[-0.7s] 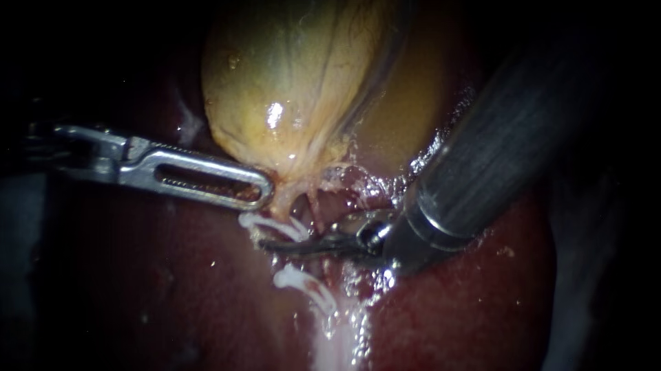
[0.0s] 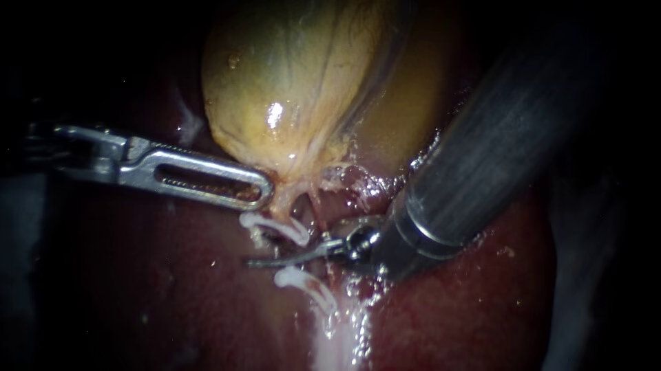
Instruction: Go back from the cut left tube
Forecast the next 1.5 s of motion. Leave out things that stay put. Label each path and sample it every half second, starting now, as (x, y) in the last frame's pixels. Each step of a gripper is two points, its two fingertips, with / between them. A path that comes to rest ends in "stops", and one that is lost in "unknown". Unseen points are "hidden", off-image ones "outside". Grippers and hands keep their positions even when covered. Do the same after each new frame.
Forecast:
right gripper: (244, 264)/(248, 262) (259, 296)/(263, 293) (349, 293)/(345, 240) (412, 248)/(400, 190)

